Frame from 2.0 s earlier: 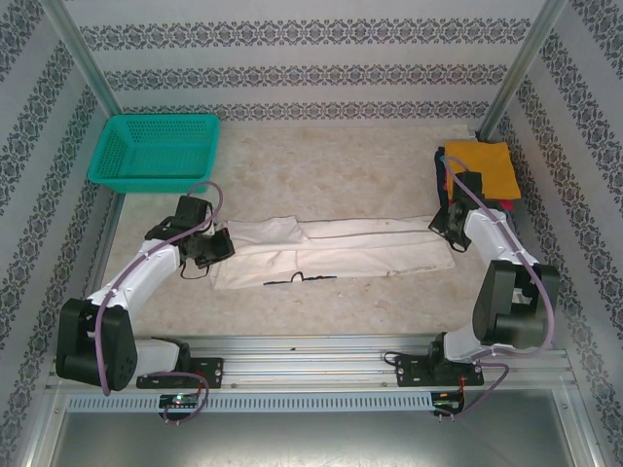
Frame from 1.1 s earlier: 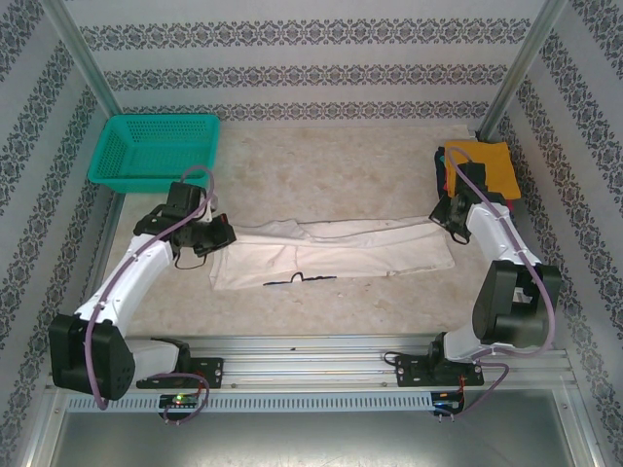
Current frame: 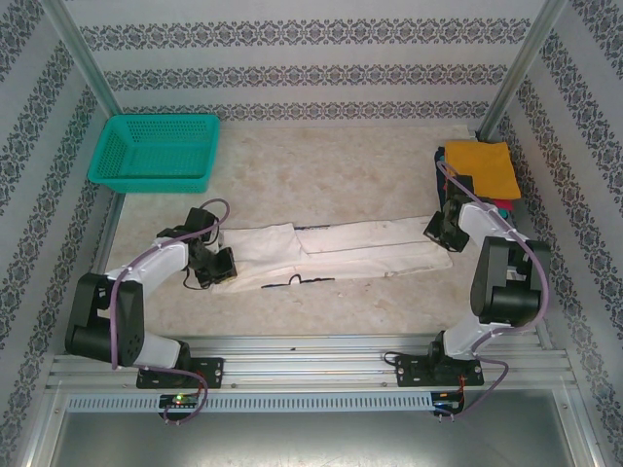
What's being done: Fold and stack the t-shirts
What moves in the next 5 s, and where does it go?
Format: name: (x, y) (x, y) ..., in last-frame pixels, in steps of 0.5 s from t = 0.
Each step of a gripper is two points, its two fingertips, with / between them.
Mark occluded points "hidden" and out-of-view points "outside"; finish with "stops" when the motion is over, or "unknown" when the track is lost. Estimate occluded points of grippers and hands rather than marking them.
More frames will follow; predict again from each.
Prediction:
white t-shirt with blue print: (329, 252) (329, 252) (329, 252) (331, 254) (347, 239) (344, 234) (343, 233) (343, 232) stops
robot's left gripper: (233, 276)/(233, 276) (225, 277)/(238, 271) (234, 259)/(255, 248) (236, 268)/(257, 257) (248, 234)/(270, 225) (250, 211)/(275, 203) (239, 225)/(264, 216) (240, 222)/(264, 213) (253, 219)/(274, 212) (266, 223)/(279, 217) (263, 221)/(282, 213)
robot's right gripper: (440, 241)/(440, 241) (436, 238)/(451, 247) (375, 231)/(389, 235) (373, 262)/(379, 263) (373, 253)/(379, 255) (327, 216)/(337, 219) (315, 220)/(315, 220) (306, 233)/(306, 233) (317, 226)/(317, 226) (314, 219)/(325, 222) (304, 203)/(311, 204)

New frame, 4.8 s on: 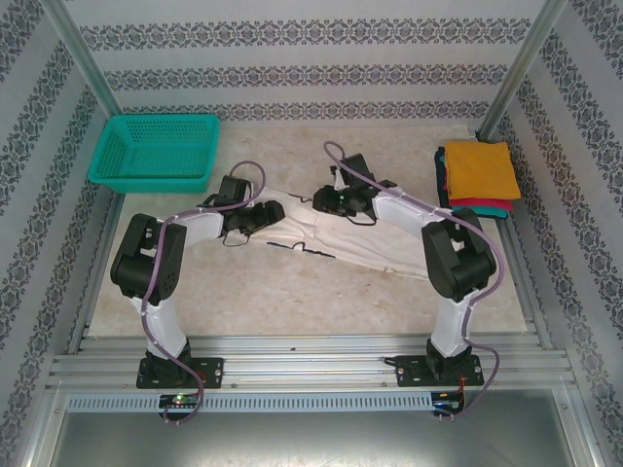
white t-shirt with blue print: (343, 232) (350, 223) (354, 218) (345, 219) (307, 227) (298, 230) (298, 230) (305, 229) (324, 226) (329, 224) (329, 224)
robot's left gripper: (264, 224)/(281, 216) (265, 192)/(284, 182) (271, 175)/(295, 167) (258, 173)/(285, 166) (226, 215)/(250, 200) (224, 224)/(250, 212) (222, 232)/(251, 225) (229, 236)/(258, 232) (243, 235)/(273, 234) (250, 231)/(280, 232) (242, 212)/(273, 225)
robot's right gripper: (316, 204)/(325, 207) (329, 207)/(349, 210) (360, 218)/(389, 224) (338, 242)/(356, 244) (279, 257)/(296, 255) (275, 221)/(290, 220) (279, 179)/(291, 181) (280, 180)/(292, 183) (324, 177)/(336, 183) (327, 179)/(348, 184) (334, 238)/(354, 216)

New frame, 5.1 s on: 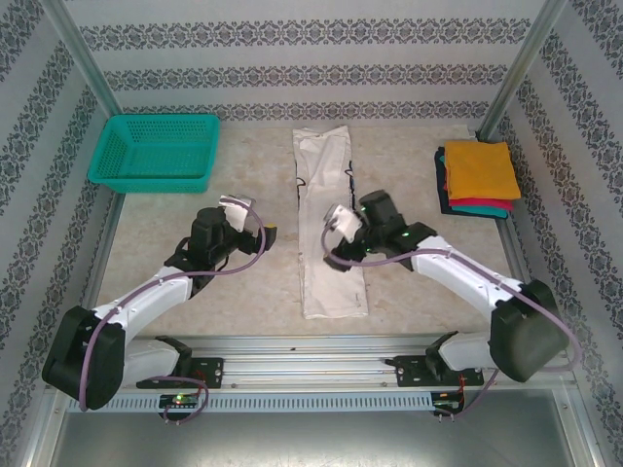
white t-shirt with blue print: (329, 224) (329, 224) (324, 207) (324, 207) (324, 207) (324, 209) (325, 215) (325, 214) (325, 204) (325, 201) (325, 198)
robot's left gripper: (242, 211)/(272, 225) (238, 210)/(270, 224) (235, 212)/(267, 226) (237, 216)/(267, 233) (236, 220)/(266, 240) (236, 223)/(265, 242) (238, 226)/(266, 248) (245, 234)/(268, 262) stops
robot's right gripper: (327, 254)/(343, 229) (328, 278)/(335, 256) (322, 257)/(329, 235) (319, 290)/(322, 263) (326, 305)/(327, 285) (326, 292)/(326, 289) (330, 298)/(330, 298) (326, 271)/(326, 271) (327, 222)/(327, 222) (325, 205)/(325, 205) (325, 204)/(325, 204)

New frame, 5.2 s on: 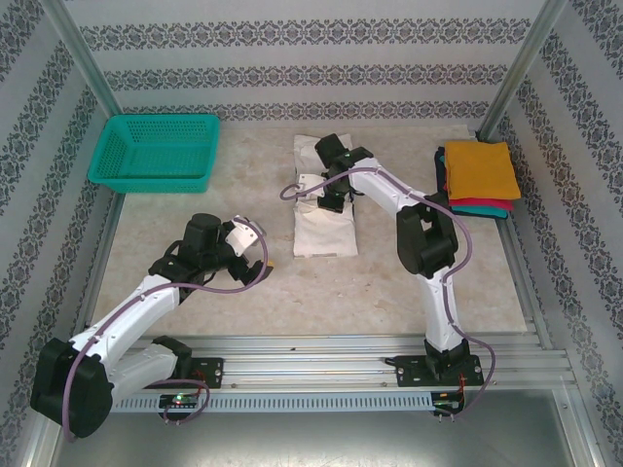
white t-shirt with blue print: (325, 197) (325, 197) (325, 197) (325, 197) (325, 196) (326, 202) (328, 219) (330, 233) stops
robot's left gripper: (250, 234)/(271, 262) (250, 235)/(271, 263) (250, 234)/(271, 262) (250, 236)/(271, 264) (251, 236)/(272, 264) (249, 235)/(271, 263) (246, 229)/(273, 247) (276, 228)/(294, 221) (299, 221)/(301, 219) (299, 229)/(299, 229) (299, 237)/(299, 237)
robot's right gripper: (324, 204)/(324, 203) (326, 204)/(326, 204) (329, 213)/(333, 194) (323, 257)/(324, 239) (323, 261)/(323, 249) (326, 257)/(326, 257) (331, 275)/(331, 275) (337, 278)/(337, 278) (338, 274)/(338, 274) (338, 272)/(338, 272) (332, 225)/(332, 225)

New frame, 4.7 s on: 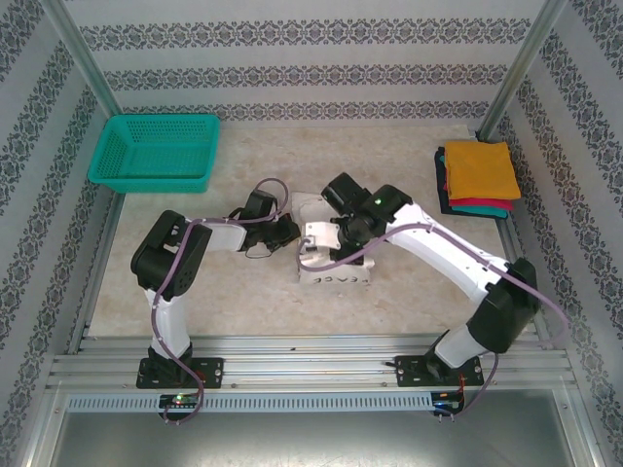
white t-shirt with blue print: (332, 239) (330, 233) (328, 229) (327, 227) stops
robot's left gripper: (300, 236)/(300, 236) (299, 237)/(299, 237) (299, 237)/(299, 237) (299, 237)/(299, 237) (299, 237)/(299, 237) (298, 237)/(298, 237) (278, 239)/(289, 233) (290, 218)/(300, 213) (313, 209)/(315, 208) (310, 216)/(312, 215) (310, 213)/(317, 210)
robot's right gripper: (334, 254)/(334, 254) (330, 210)/(330, 210) (323, 195)/(323, 195) (321, 194)/(321, 194) (321, 200)/(321, 200) (321, 200)/(321, 200) (318, 202)/(320, 193) (326, 182)/(344, 167) (337, 207)/(352, 205) (331, 242)/(338, 242) (341, 217)/(362, 222)

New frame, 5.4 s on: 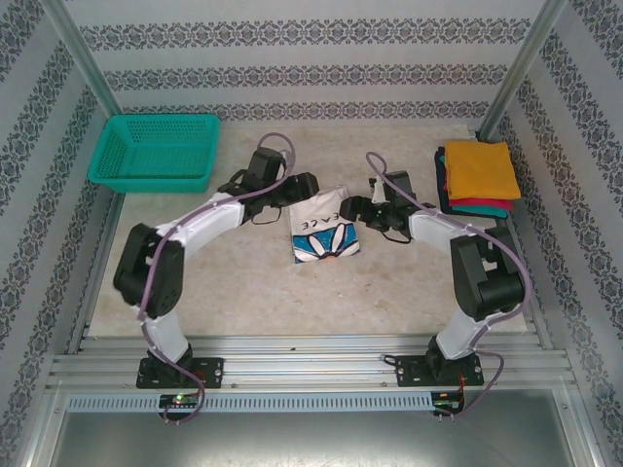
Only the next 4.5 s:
white t-shirt with blue print: (324, 225) (324, 225) (324, 225) (331, 224) (368, 211) (420, 183) (455, 156) (466, 156) (473, 163) (473, 166)
robot's left gripper: (297, 194)/(315, 187) (290, 240)/(300, 235) (298, 237)/(299, 236) (290, 237)/(309, 229) (274, 223)/(303, 221) (283, 214)/(310, 218) (290, 217)/(317, 224) (292, 216)/(318, 223) stops
robot's right gripper: (342, 211)/(362, 218) (333, 212)/(351, 219) (323, 218)/(338, 223) (330, 220)/(331, 220) (372, 204)/(374, 204) (421, 175)/(423, 174) (458, 144)/(461, 143) (473, 142)/(475, 141) (483, 150)/(485, 150) (477, 152)/(502, 144)

